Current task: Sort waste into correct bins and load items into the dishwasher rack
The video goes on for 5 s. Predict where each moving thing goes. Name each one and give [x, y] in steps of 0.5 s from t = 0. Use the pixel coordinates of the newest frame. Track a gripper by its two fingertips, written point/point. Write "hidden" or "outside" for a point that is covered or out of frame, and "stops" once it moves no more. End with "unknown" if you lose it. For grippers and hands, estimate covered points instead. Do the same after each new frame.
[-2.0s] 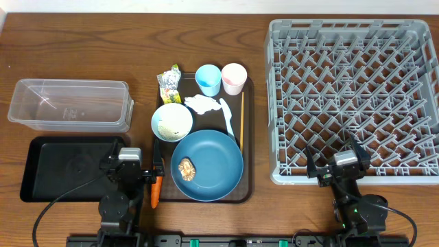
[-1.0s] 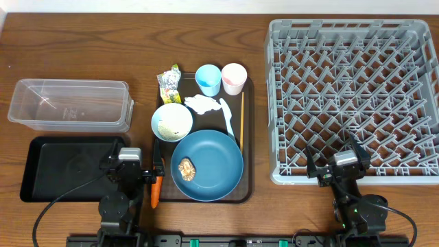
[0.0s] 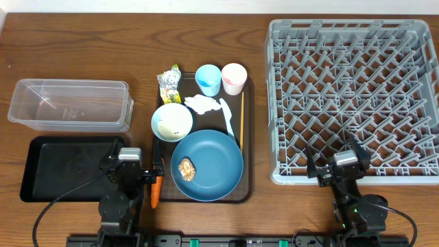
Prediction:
light blue cup: [208, 80] [208, 80] [208, 80] [208, 80] [208, 80] [208, 80] [208, 80] [208, 80] [208, 80] [207, 82] [206, 67]
robot's left gripper: [120, 140]/[157, 141] [121, 139]/[158, 141] [123, 140]/[158, 140] [112, 128]/[151, 127] [114, 110]/[155, 108] [131, 111]/[167, 105] [151, 82]/[184, 77] [180, 72]/[205, 70] [194, 80]/[206, 80] [197, 80]/[198, 80] [195, 64]/[195, 64]
robot's right gripper: [308, 146]/[346, 136] [308, 145]/[347, 135] [305, 144]/[343, 133] [313, 120]/[353, 109] [300, 74]/[334, 64] [250, 66]/[283, 61] [250, 70]/[284, 64] [296, 59]/[333, 61] [296, 59]/[333, 62] [296, 62]/[334, 65] [276, 59]/[308, 57]

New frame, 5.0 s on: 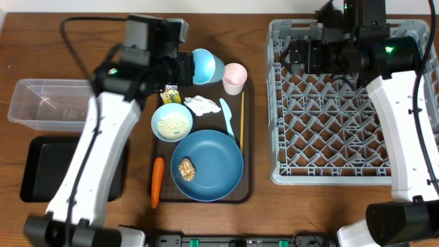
light blue cup: [206, 67] [211, 66] [213, 72] [212, 69] [220, 63] [314, 74] [408, 92] [407, 108] [381, 104] [374, 113] [366, 121]
robot's left gripper: [195, 64]/[195, 64] [202, 63]/[202, 63] [206, 68]/[206, 68] [205, 67]/[205, 67] stops
robot's right gripper: [276, 59]/[308, 57] [257, 81]/[258, 52] [232, 94]/[223, 55] [213, 89]/[211, 66] [217, 80]/[217, 63] [307, 50]/[319, 46] [412, 103]/[432, 115] [398, 105]/[414, 118] [372, 101]/[387, 111] [371, 109]/[389, 120] [362, 100]/[388, 116]

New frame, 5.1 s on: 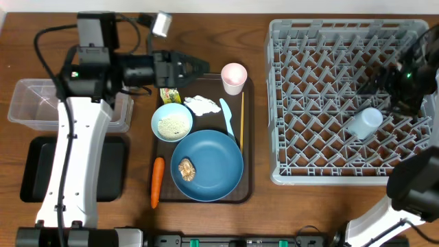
pink cup: [234, 78] [234, 78] [233, 79] [229, 80] [228, 60] [229, 59] [241, 74] [240, 72] [261, 66] [344, 74] [384, 119]
robot's left gripper: [202, 66]/[210, 67] [214, 65]/[231, 68] [219, 76]/[231, 79] [220, 84]/[221, 84] [210, 43]/[211, 43] [226, 61]/[226, 61] [238, 73]/[238, 73] [237, 71]/[237, 71] [230, 59]/[230, 67] [207, 44]/[207, 49] [207, 40]/[207, 45]
robot's right gripper: [360, 91]/[385, 106] [353, 54]/[386, 60] [351, 60]/[382, 67] [350, 62]/[381, 69] [348, 63]/[380, 69] [284, 75]/[301, 49] [251, 92]/[261, 52] [242, 88]/[246, 68] [254, 80]/[262, 62] [361, 87]/[385, 89] [380, 118]/[402, 128]

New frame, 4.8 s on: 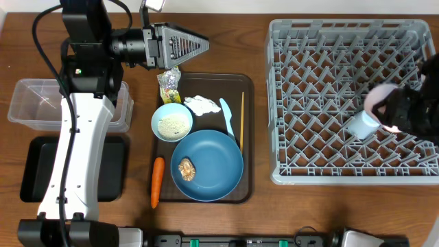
pink cup: [385, 107] [383, 137] [380, 150] [375, 158] stops
robot's left gripper: [207, 40]/[207, 46] [207, 41]/[207, 45] [207, 41]/[207, 45] [207, 41]/[207, 45] [207, 39]/[207, 44] [199, 16]/[204, 18] [144, 82]/[168, 73] [134, 116]/[160, 111] [136, 140]/[163, 135] [141, 173]/[163, 167] [150, 177]/[165, 173]
robot's right gripper: [380, 111]/[402, 120] [374, 138]/[395, 148] [376, 148]/[395, 160] [367, 147]/[394, 165] [370, 118]/[400, 138] [349, 74]/[382, 79] [332, 71]/[367, 76] [289, 79]/[320, 79] [275, 84]/[306, 83] [271, 86]/[302, 84] [271, 86]/[302, 84]

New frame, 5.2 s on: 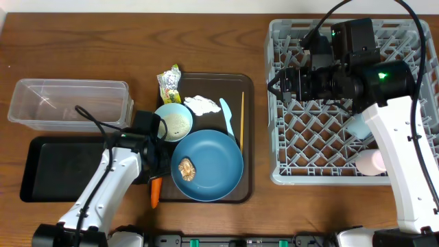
orange carrot: [157, 182] [160, 181] [163, 181] [147, 174] [105, 171] [90, 186] [94, 191] [94, 191] [94, 191] hidden [94, 191]
yellow and silver wrapper: [169, 84] [169, 84] [169, 84] [169, 84] [169, 84] [169, 84] [169, 84] [169, 84] [170, 85] [168, 84] [151, 88]
robot's left gripper: [151, 175]/[165, 171] [159, 176]/[172, 173] [164, 177]/[171, 176] [151, 166]/[159, 164] [90, 170]/[95, 163] [86, 194]/[90, 177] [88, 175]/[98, 153] [143, 100]/[163, 98] [171, 68]/[189, 70] [173, 73]/[180, 74] [149, 65]/[150, 65]

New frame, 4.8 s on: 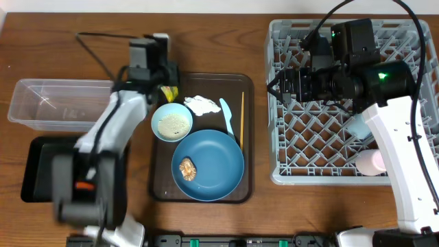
yellow and silver wrapper: [166, 83] [127, 95] [101, 105] [99, 107] [99, 107] [99, 107] [99, 107] [99, 107] hidden hidden [100, 106]
crumpled white napkin: [202, 105] [202, 105] [202, 105] [202, 105] [202, 105] [203, 104] [198, 99] [123, 91] hidden hidden [104, 104]
robot's left gripper: [170, 61]/[171, 61] [101, 80]/[102, 80] [90, 84]/[115, 74] [185, 84]/[203, 93] [192, 98]/[207, 107] [196, 102]/[205, 107] [199, 103]/[199, 104] [117, 88]/[118, 88] [91, 112]/[111, 104] [145, 119]/[166, 117] [216, 155]/[231, 164]
robot's right gripper: [270, 88]/[303, 85] [270, 88]/[303, 86] [270, 89]/[303, 87] [270, 89]/[303, 87] [271, 90]/[303, 88] [271, 91]/[303, 89] [271, 92]/[303, 90] [271, 92]/[303, 90] [271, 92]/[303, 90] [273, 89]/[306, 87] [301, 72]/[336, 80]

